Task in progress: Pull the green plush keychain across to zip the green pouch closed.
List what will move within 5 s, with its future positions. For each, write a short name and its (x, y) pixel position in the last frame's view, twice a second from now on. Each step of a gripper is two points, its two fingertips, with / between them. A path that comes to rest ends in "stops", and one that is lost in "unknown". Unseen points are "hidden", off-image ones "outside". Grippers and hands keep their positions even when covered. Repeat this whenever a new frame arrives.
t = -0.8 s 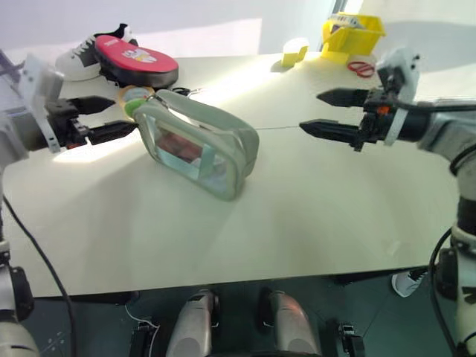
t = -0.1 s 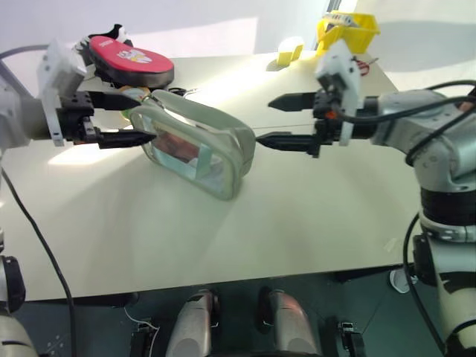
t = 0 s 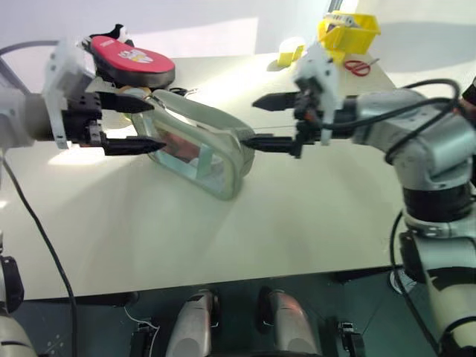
green zip pouch with clear window: (196, 144) (196, 144) (203, 140) (210, 137) (214, 136) stops
green plush keychain: (136, 108) (136, 108) (141, 116) (147, 123) (149, 126) (150, 126) (171, 105) (190, 97) (196, 101) stops
left gripper: (155, 108)/(167, 144) (158, 109)/(168, 151) (144, 111)/(159, 146) (131, 112)/(150, 142) (124, 114)/(146, 137) (127, 118)/(150, 132) (157, 102)/(167, 110) (170, 94)/(181, 110) (161, 109)/(178, 128) (167, 130)/(170, 133) (168, 134)/(170, 137)
right gripper: (251, 105)/(239, 142) (219, 141)/(215, 163) (223, 125)/(220, 148) (227, 108)/(224, 134) (227, 111)/(225, 128) (225, 124)/(223, 128) (226, 124)/(224, 128) (226, 125)/(224, 129) (225, 125)/(223, 129) (222, 123)/(219, 129) (201, 114)/(195, 130)

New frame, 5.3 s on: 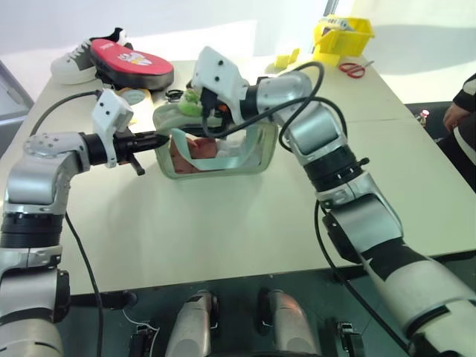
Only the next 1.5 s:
green plush keychain: (194, 102) (210, 88) (259, 73) (294, 79)
right gripper: (189, 109)/(181, 130) (210, 90)/(204, 99) (254, 77)/(253, 81) (289, 84)/(287, 89)

